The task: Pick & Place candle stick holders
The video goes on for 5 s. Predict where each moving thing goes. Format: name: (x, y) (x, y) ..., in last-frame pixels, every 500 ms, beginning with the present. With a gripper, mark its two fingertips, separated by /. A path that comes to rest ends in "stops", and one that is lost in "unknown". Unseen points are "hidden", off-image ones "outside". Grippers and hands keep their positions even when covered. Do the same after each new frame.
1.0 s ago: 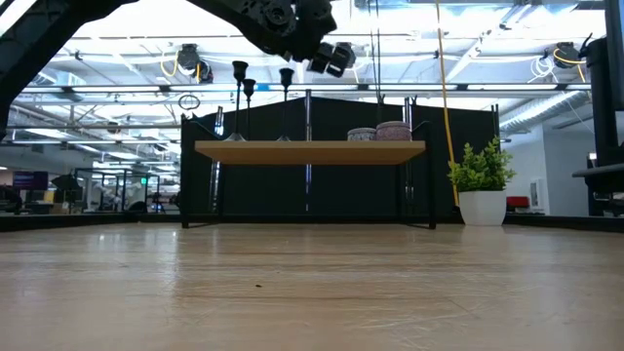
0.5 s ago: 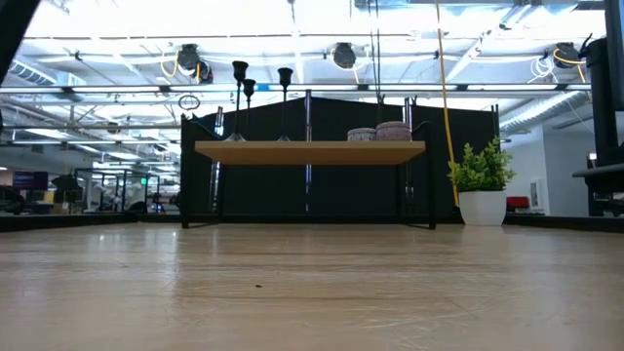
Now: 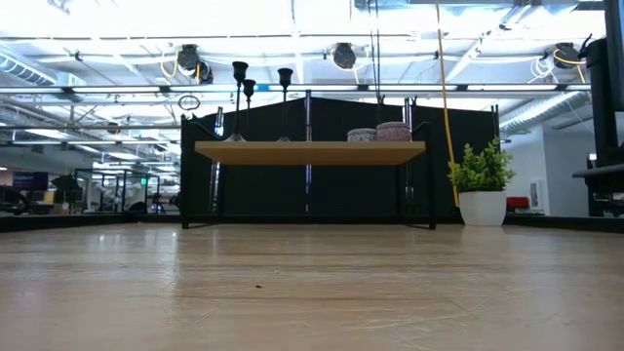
robot's left gripper: outside outside (323, 30)/(337, 14) (237, 49)/(240, 33) (141, 53)/(138, 43) (115, 85)/(112, 73) (137, 46)/(132, 31) (150, 76)/(142, 62) (153, 102)/(148, 90) (154, 111)/(150, 100) (155, 110)/(150, 99)
robot's right gripper: outside outside outside outside outside outside outside (532, 20)/(523, 30) (507, 69)/(499, 77) (506, 85)/(498, 92) (506, 86)/(498, 93)

